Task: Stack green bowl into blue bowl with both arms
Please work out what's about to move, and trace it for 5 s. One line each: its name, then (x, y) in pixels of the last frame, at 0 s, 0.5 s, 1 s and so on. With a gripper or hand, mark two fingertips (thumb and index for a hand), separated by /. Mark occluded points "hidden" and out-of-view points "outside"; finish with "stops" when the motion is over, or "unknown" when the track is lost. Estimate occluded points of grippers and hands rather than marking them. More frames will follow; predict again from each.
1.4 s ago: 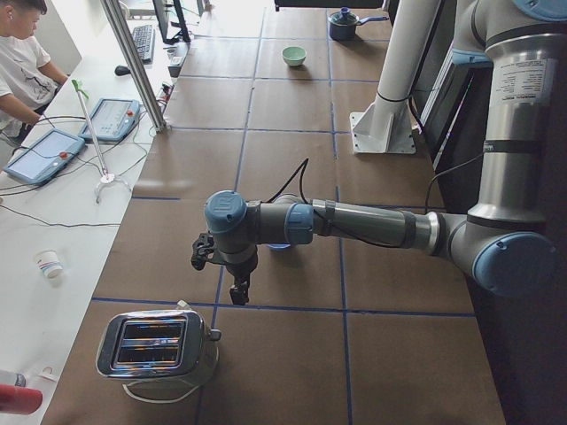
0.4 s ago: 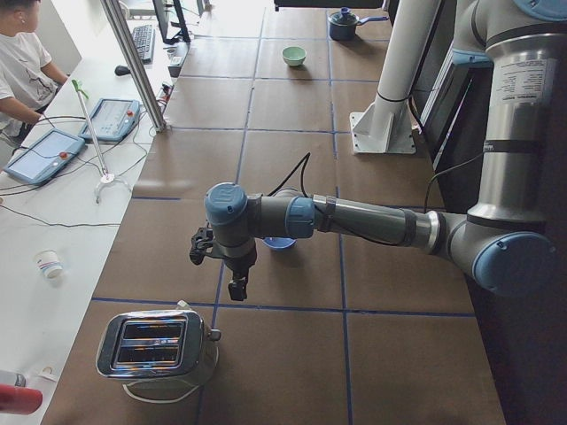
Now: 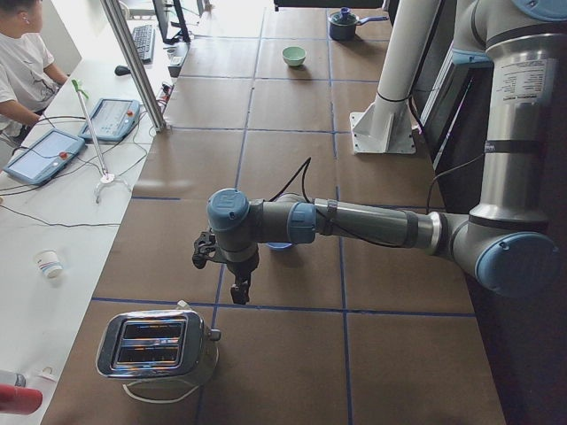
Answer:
blue bowl: (279, 236) (279, 236) (279, 236) (275, 219) (267, 187) (259, 155) (268, 136) (283, 123) stops
robot's left gripper: (246, 299)/(254, 269) (249, 275)/(253, 248) (265, 256)/(265, 232) (274, 257)/(275, 236) (275, 247)/(275, 243) (258, 178)/(258, 177) (277, 136)/(277, 135) (283, 136)/(283, 136) (284, 136)/(284, 131) (271, 130)/(272, 113) (262, 131)/(262, 114)
robot's right gripper: (279, 16)/(280, 10) (279, 16)/(280, 10) (279, 16)/(280, 10) (279, 17)/(280, 11) (279, 18)/(280, 12) (279, 19)/(280, 13) (279, 19)/(279, 13) (278, 19)/(278, 13) (278, 19)/(278, 14) (278, 28)/(277, 23) (285, 46)/(285, 40)

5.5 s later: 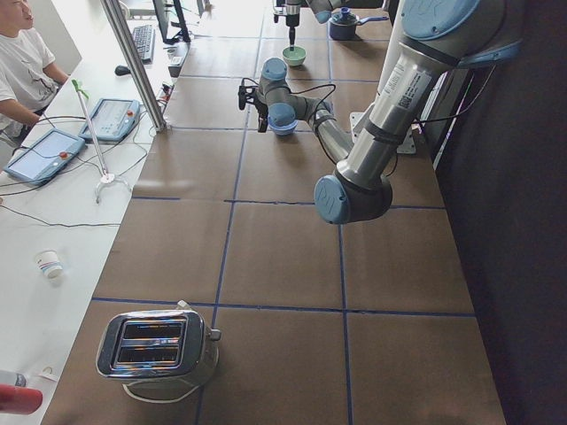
green bowl: (294, 56) (291, 59) (288, 63) (286, 75) (285, 96) (283, 111) (283, 115) (282, 120) stops
hand on the left: (42, 118)/(43, 123) (41, 118)/(42, 123) (41, 118)/(42, 123) (41, 117)/(42, 123) (42, 117)/(43, 122) (43, 116)/(44, 121) (43, 116)/(44, 121) (43, 116)/(44, 121) (40, 82)/(43, 84) (36, 40)/(41, 38) (35, 35)/(40, 33)
robot's left gripper: (260, 132)/(260, 114) (257, 132)/(257, 114) (250, 126)/(250, 107) (242, 113)/(241, 92) (241, 113)/(240, 93) (241, 114)/(240, 94) (241, 115)/(240, 94) (241, 117)/(240, 96) (243, 137)/(243, 117) (232, 188)/(238, 168) (208, 252)/(222, 228)
robot's right gripper: (293, 54)/(293, 49) (297, 56)/(297, 53) (294, 58)/(294, 58) (285, 79)/(286, 79) (290, 104)/(290, 103) (288, 108)/(288, 107) (287, 110)/(287, 109) (283, 109)/(286, 106) (278, 83)/(285, 81) (266, 43)/(270, 39) (271, 14)/(270, 8)

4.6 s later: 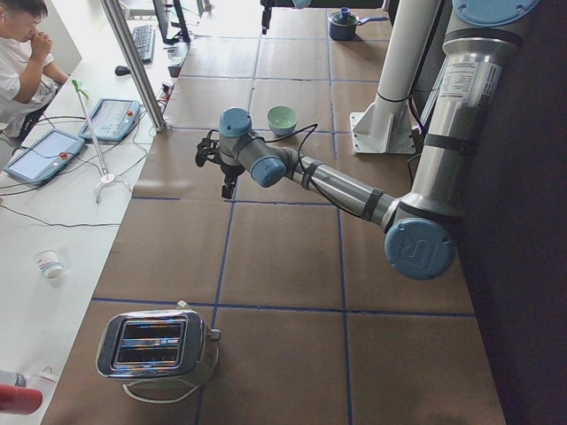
hand on the left: (35, 35)/(41, 32) (35, 36)/(40, 33) (35, 37)/(40, 35) (35, 54)/(40, 54) (37, 88)/(39, 90) (38, 120)/(39, 126) (39, 120)/(40, 125) (41, 116)/(42, 121) (45, 108)/(48, 110) (49, 99)/(53, 99) (54, 86)/(60, 89)
robot's left gripper: (229, 196)/(236, 175) (207, 260)/(221, 235) (222, 298)/(233, 269) (229, 297)/(237, 266) (252, 294)/(257, 262) (255, 297)/(261, 266) (255, 306)/(262, 275) (257, 305)/(264, 274) (257, 306)/(264, 275) (250, 299)/(259, 269) (248, 297)/(257, 267)
robot's right gripper: (266, 38)/(269, 34) (272, 13)/(270, 6) (277, 12)/(274, 6) (281, 15)/(278, 9) (282, 16)/(280, 9) (284, 16)/(281, 10) (283, 16)/(280, 10) (283, 16)/(280, 10) stops

